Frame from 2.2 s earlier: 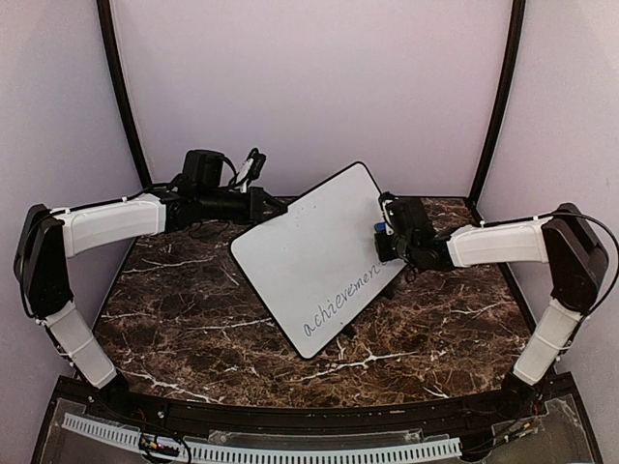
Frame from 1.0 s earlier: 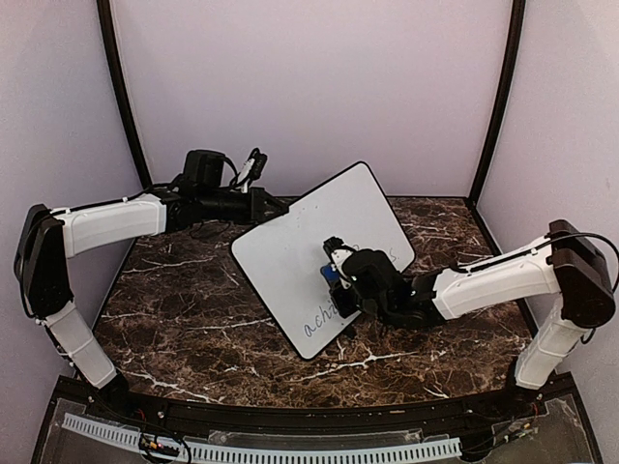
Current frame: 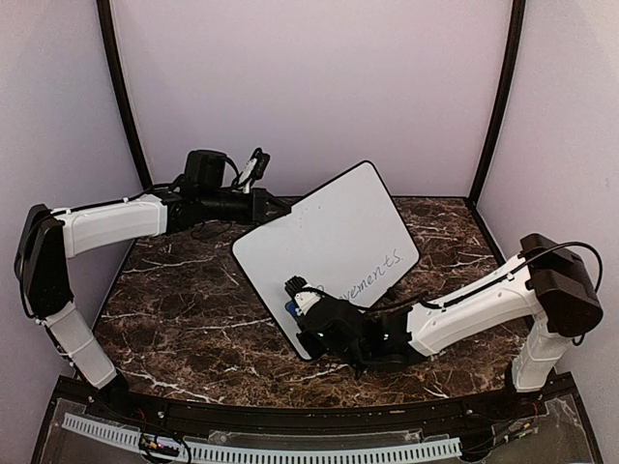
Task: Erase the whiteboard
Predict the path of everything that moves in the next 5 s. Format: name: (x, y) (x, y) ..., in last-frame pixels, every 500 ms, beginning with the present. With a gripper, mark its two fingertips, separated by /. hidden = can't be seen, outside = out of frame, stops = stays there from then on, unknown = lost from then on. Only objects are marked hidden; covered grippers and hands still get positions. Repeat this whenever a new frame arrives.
blue eraser: (296, 312) (322, 283) (313, 297) (305, 309) (301, 320) (315, 337) hidden hidden hidden hidden hidden
robot's right gripper: (298, 318)/(305, 311) (323, 287)/(331, 282) (329, 282)/(337, 277) (306, 314)/(313, 308) (304, 327)/(311, 320) (318, 341)/(325, 334) (326, 352)/(333, 345) (309, 334)/(316, 327) (340, 357)/(346, 349) (320, 336)/(327, 329) (342, 350)/(349, 343)

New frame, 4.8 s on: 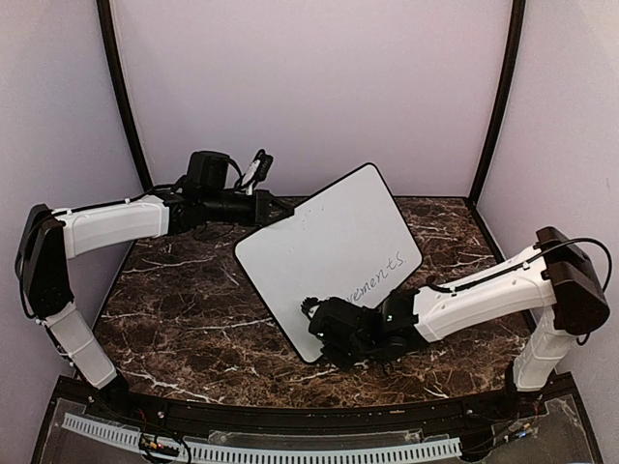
blue eraser: hidden hidden (326, 316) (330, 329) (324, 323) (329, 314) (333, 304) (338, 307) (333, 303) (330, 301) (339, 298)
robot's right gripper: (331, 343)/(337, 335) (336, 336)/(343, 328) (330, 321)/(336, 315) (335, 338)/(342, 332) (321, 321)/(328, 314) (345, 325)/(352, 319) (328, 300)/(335, 295) (339, 314)/(347, 309) (331, 310)/(339, 305) (330, 307)/(337, 302) (338, 303)/(345, 298)

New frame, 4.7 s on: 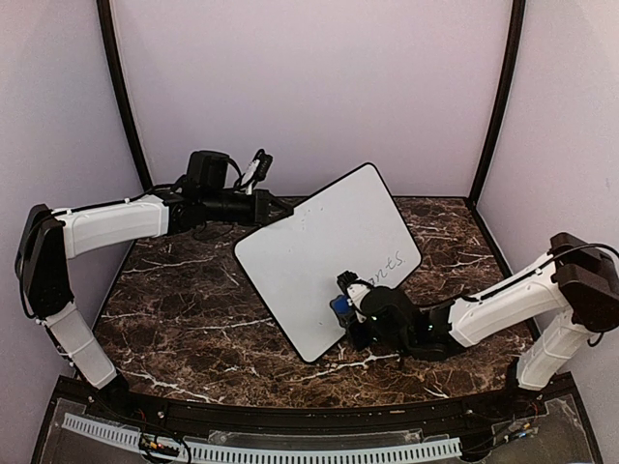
blue eraser: (342, 309) (335, 287) (329, 277) (324, 282) (335, 295) (325, 285) (334, 294) (324, 287) (342, 296) (350, 291) (348, 278)
robot's right gripper: (341, 314)/(349, 309) (328, 278)/(335, 273) (338, 300)/(345, 295) (320, 284)/(327, 279) (336, 304)/(343, 299) (321, 287)/(328, 282) (332, 299)/(339, 293) (325, 295)/(332, 290) (340, 301)/(347, 296) (346, 291)/(353, 286) (350, 288)/(357, 284)

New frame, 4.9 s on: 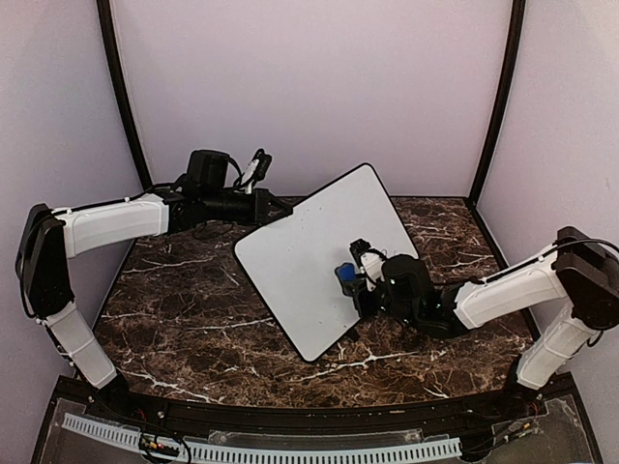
blue eraser: (347, 277) (352, 282) (357, 287) (361, 291) (366, 293) (361, 283) (358, 275) (368, 290) (364, 272) (368, 277) (370, 277)
robot's right gripper: (346, 282)/(353, 278) (354, 295)/(361, 291) (345, 274)/(351, 270) (360, 297)/(366, 292) (350, 273)/(357, 269) (365, 297)/(372, 293) (349, 268)/(356, 264) (370, 299)/(376, 295) (356, 265)/(363, 261) (371, 291)/(377, 287) (359, 262)/(366, 259)

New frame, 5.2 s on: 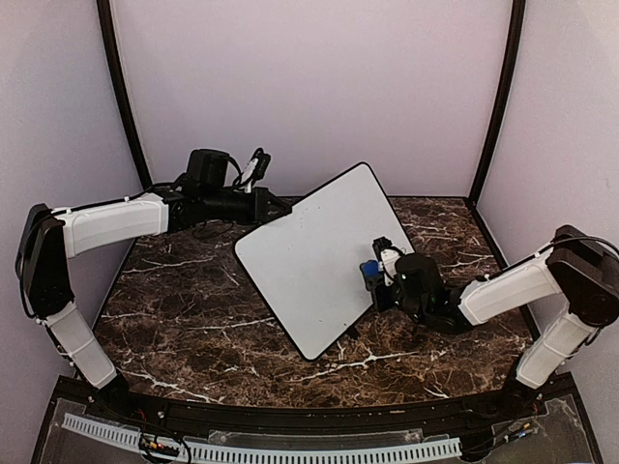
blue eraser: (370, 274) (354, 252) (338, 232) (335, 230) (335, 230) (334, 230) (333, 231) (333, 231) (333, 231) (332, 231) (340, 244)
robot's right gripper: (368, 278)/(375, 275) (354, 258)/(361, 256) (331, 235)/(338, 233) (331, 236)/(338, 233) (331, 236)/(338, 233) (330, 236)/(338, 233) (330, 236)/(338, 233) (329, 237)/(337, 234) (329, 237)/(337, 234) (328, 237)/(336, 234) (336, 247)/(343, 244)

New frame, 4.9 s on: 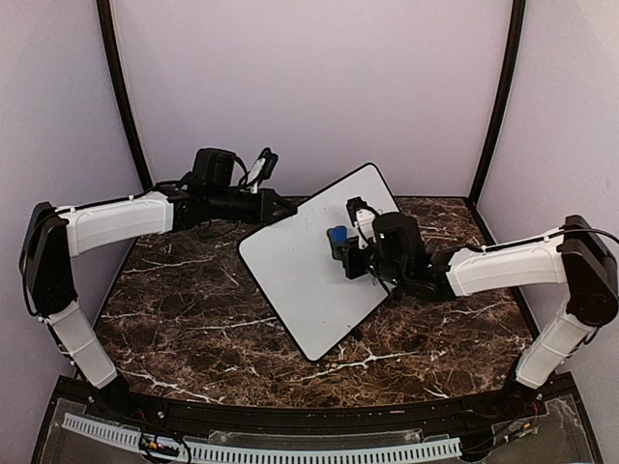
blue eraser: (339, 242) (347, 267) (347, 303) (352, 302) (369, 289) (367, 297) (375, 290) (391, 275) (380, 274) (379, 272) (378, 269)
robot's right gripper: (334, 246)/(342, 243) (352, 268)/(359, 264) (346, 308)/(354, 303) (348, 311)/(356, 306) (372, 288)/(381, 285) (370, 299)/(379, 295) (376, 290)/(386, 287) (389, 278)/(399, 276) (374, 277)/(383, 274) (364, 253)/(374, 251) (372, 270)/(382, 268)

